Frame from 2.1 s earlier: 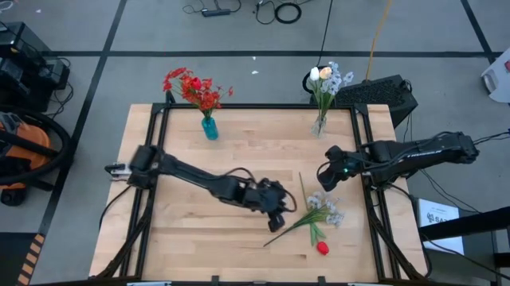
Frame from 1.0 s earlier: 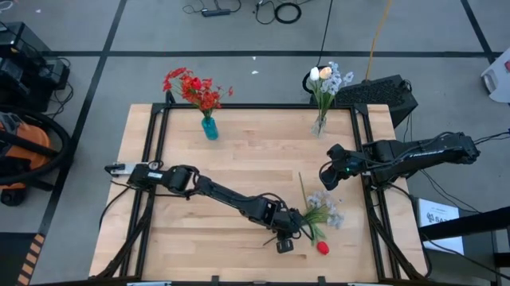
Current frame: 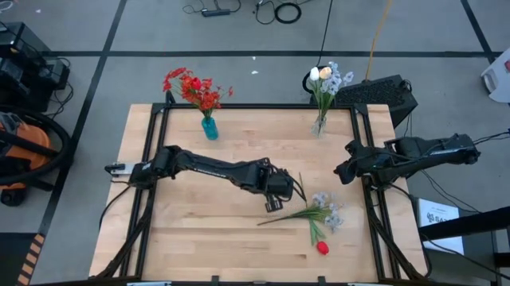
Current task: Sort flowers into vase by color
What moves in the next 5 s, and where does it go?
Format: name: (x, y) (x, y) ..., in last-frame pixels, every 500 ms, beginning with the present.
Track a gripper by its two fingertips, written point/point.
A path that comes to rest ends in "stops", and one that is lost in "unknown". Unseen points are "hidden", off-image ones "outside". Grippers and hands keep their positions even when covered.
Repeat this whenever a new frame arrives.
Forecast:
pale blue-white flower bunch: (316, 212) (316, 212) (316, 212) (316, 211) (314, 194) (307, 133) (300, 98) (303, 100) (304, 101) stops
robot's left gripper: (275, 184)/(275, 184) (285, 191)/(285, 194) (297, 213)/(296, 221) (292, 213)/(291, 221) (292, 189)/(292, 190) (292, 148)/(292, 149) (294, 117)/(294, 118) (295, 117)/(295, 117) (298, 125)/(298, 126) stops
robot's right gripper: (334, 172)/(334, 172) (333, 172)/(333, 172) (331, 172)/(332, 172) (325, 173)/(325, 173) (333, 174)/(333, 174) (333, 159)/(333, 159) (323, 141)/(323, 141) (316, 130)/(317, 130) (296, 134)/(298, 133) (290, 134)/(295, 130) (291, 132)/(292, 131)

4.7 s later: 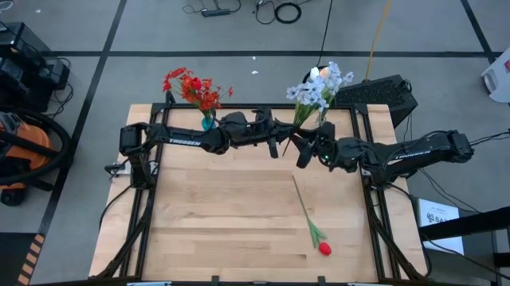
pale blue-white flower bunch: (304, 104) (304, 105) (324, 98) (337, 92) (338, 89) (342, 87) (339, 89) (331, 91) (326, 91) (321, 91) (318, 91)
robot's left gripper: (299, 127)/(299, 128) (299, 130)/(299, 131) (290, 127)/(290, 131) (257, 123)/(257, 128) (234, 130)/(234, 134) (233, 130)/(233, 134) (233, 130)/(233, 134) (233, 129)/(233, 133) (232, 125)/(233, 129) (251, 144)/(252, 149) (290, 172)/(289, 178)
robot's right gripper: (290, 134)/(294, 129) (291, 132)/(291, 132) (306, 121)/(306, 121) (325, 121)/(325, 121) (327, 108)/(327, 108) (327, 104)/(327, 104) (326, 106)/(326, 106) (321, 111)/(324, 110) (320, 119)/(326, 117) (324, 120)/(330, 117) (327, 136)/(330, 134)

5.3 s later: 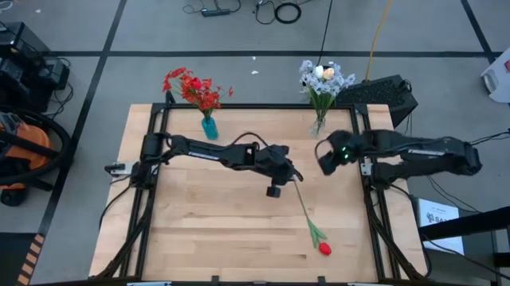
red tulip: (313, 228) (313, 228) (313, 228) (313, 228) (313, 228) (312, 229) (302, 197) (278, 182) (272, 180) stops
robot's left gripper: (295, 174)/(294, 180) (269, 175)/(269, 177) (253, 168)/(253, 170) (253, 167)/(252, 170) (253, 163)/(253, 165) (255, 161)/(255, 163) (257, 151)/(258, 153) (257, 154)/(256, 156) (262, 163)/(259, 166) (267, 160)/(265, 162) (268, 160)/(266, 162)
robot's right gripper: (324, 159)/(324, 159) (314, 191)/(314, 191) (306, 205)/(306, 205) (301, 208)/(304, 207) (303, 213)/(308, 211) (306, 218)/(306, 218) (295, 187)/(295, 187) (272, 171)/(272, 171) (265, 168)/(265, 168) stops

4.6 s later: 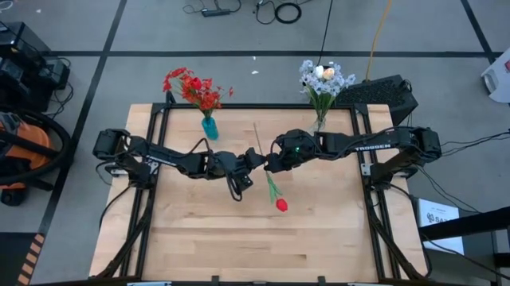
red tulip: (272, 180) (272, 181) (274, 179) (280, 176) (280, 167) (276, 155) (250, 136) (209, 113) (178, 98) (172, 98) (169, 98)
robot's left gripper: (269, 159)/(266, 161) (268, 161)/(266, 162) (266, 161)/(266, 161) (266, 163)/(266, 164) (270, 177)/(270, 177) (272, 173)/(272, 174) (246, 148)/(246, 148) (213, 122)/(213, 122) (193, 117)/(193, 117) (187, 113)/(187, 113) (184, 112)/(184, 112)
robot's right gripper: (265, 169)/(265, 169) (265, 170)/(265, 170) (265, 166)/(265, 166) (276, 156)/(279, 154) (300, 151)/(302, 148) (297, 170)/(297, 170) (309, 175)/(309, 175) (316, 174)/(316, 174) (321, 173)/(321, 173) stops

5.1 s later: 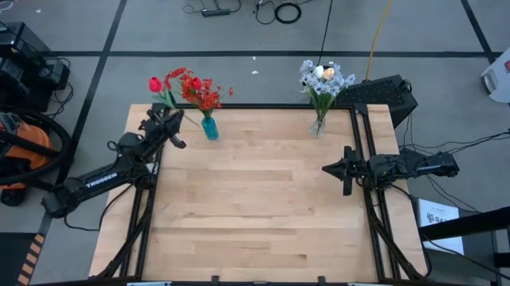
red tulip: (168, 98) (171, 97) (176, 95) (184, 95) (194, 96) (199, 100) (204, 107) (206, 114) (208, 117) stops
robot's left gripper: (184, 111)/(184, 111) (187, 108)/(187, 108) (192, 105)/(192, 105) (196, 104)/(196, 104) (201, 107)/(201, 107) (206, 112)/(207, 112) (208, 121)/(208, 121) (209, 125)/(210, 127) (209, 125)/(211, 128) (208, 124)/(209, 127) (204, 121)/(206, 125)

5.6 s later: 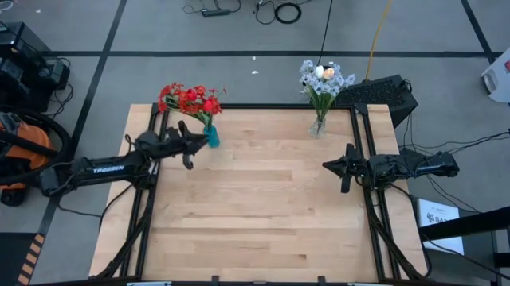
robot's left gripper: (208, 136)/(209, 139) (215, 148)/(215, 148) (208, 163)/(208, 163) (202, 173)/(202, 173) (201, 176)/(201, 176) stops
robot's right gripper: (323, 165)/(323, 165) (323, 165)/(323, 165) (323, 165)/(323, 165) (323, 165)/(323, 165) (322, 169)/(322, 169) (322, 169)/(322, 169) (323, 178)/(323, 178) stops

